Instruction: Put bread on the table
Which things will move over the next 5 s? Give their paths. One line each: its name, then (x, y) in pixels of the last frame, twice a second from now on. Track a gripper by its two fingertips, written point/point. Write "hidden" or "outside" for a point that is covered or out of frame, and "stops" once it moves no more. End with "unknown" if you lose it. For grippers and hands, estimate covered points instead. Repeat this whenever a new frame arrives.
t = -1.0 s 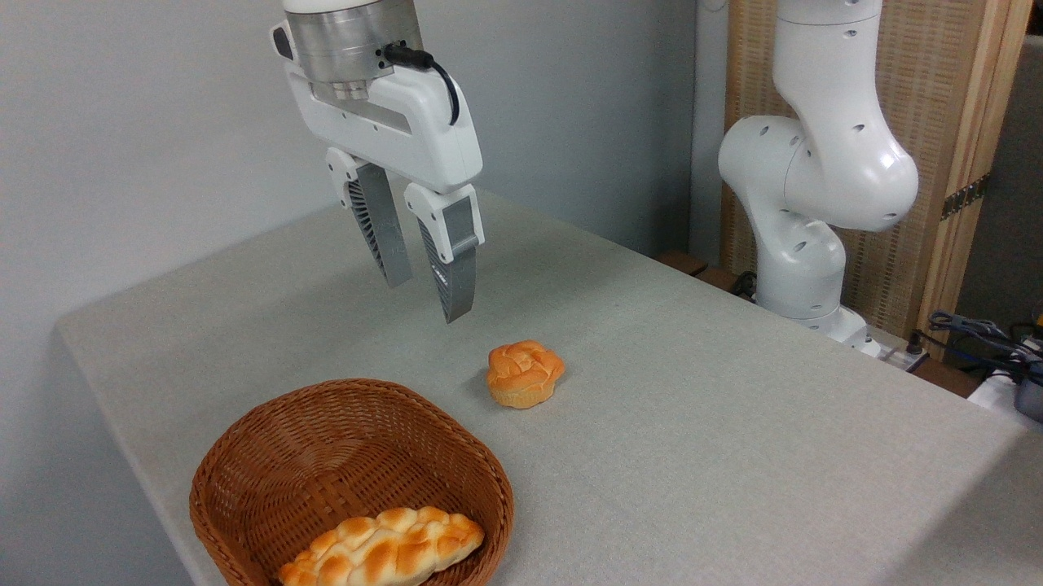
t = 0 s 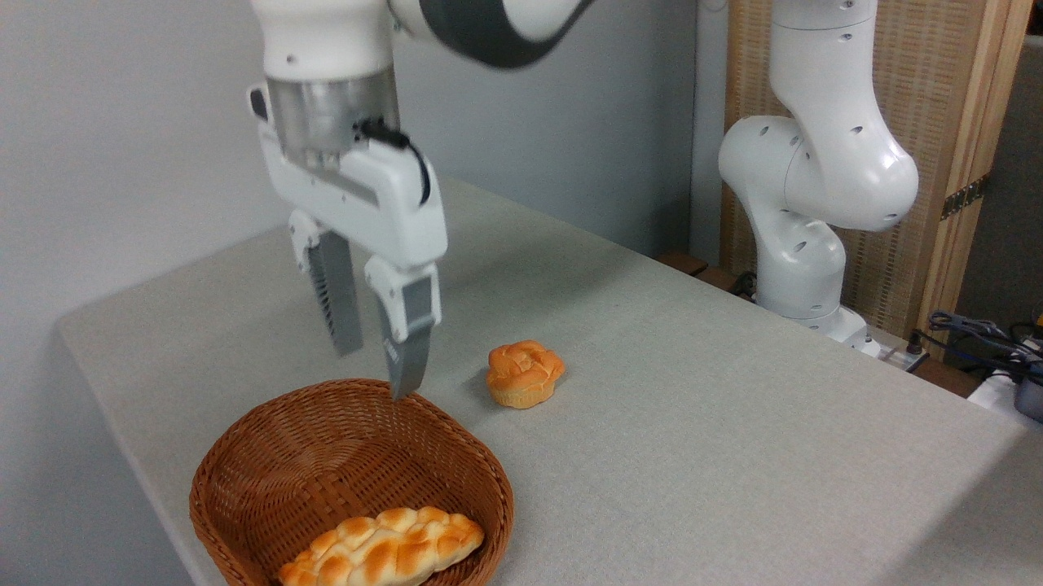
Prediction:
braided bread loaf: (381, 550) (381, 550) (378, 552) (370, 547) (369, 552) (370, 550) (370, 550) (349, 529) (418, 423) (479, 363) (527, 371)
robot gripper: (347, 352)/(404, 396) (352, 438)/(401, 488) (354, 503)/(398, 555) (352, 505)/(389, 555) (364, 528)/(390, 571) (368, 531)/(385, 563) (368, 534)/(383, 560) (347, 500)/(359, 524) (413, 395)/(427, 417) (473, 336)/(490, 357) (521, 344)/(544, 366)

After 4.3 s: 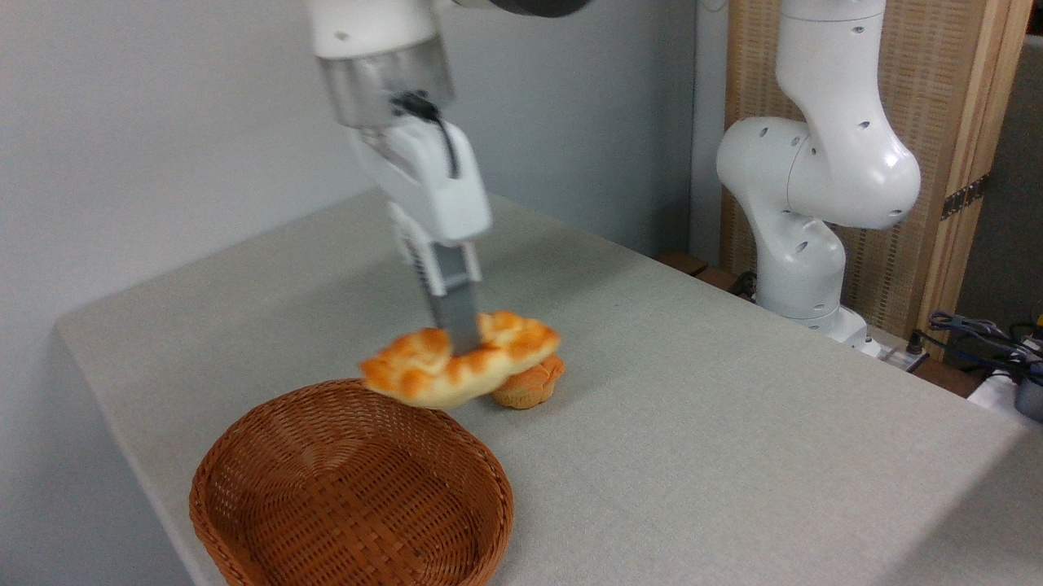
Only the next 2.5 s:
braided bread loaf: (460, 360) (508, 368) (556, 376) (614, 403) (654, 442) (655, 441)
robot gripper: (453, 332)/(468, 353) (502, 341)/(522, 363) (551, 349)/(577, 372) (585, 353)/(624, 382) (511, 312)/(572, 349) (425, 287)/(493, 324)

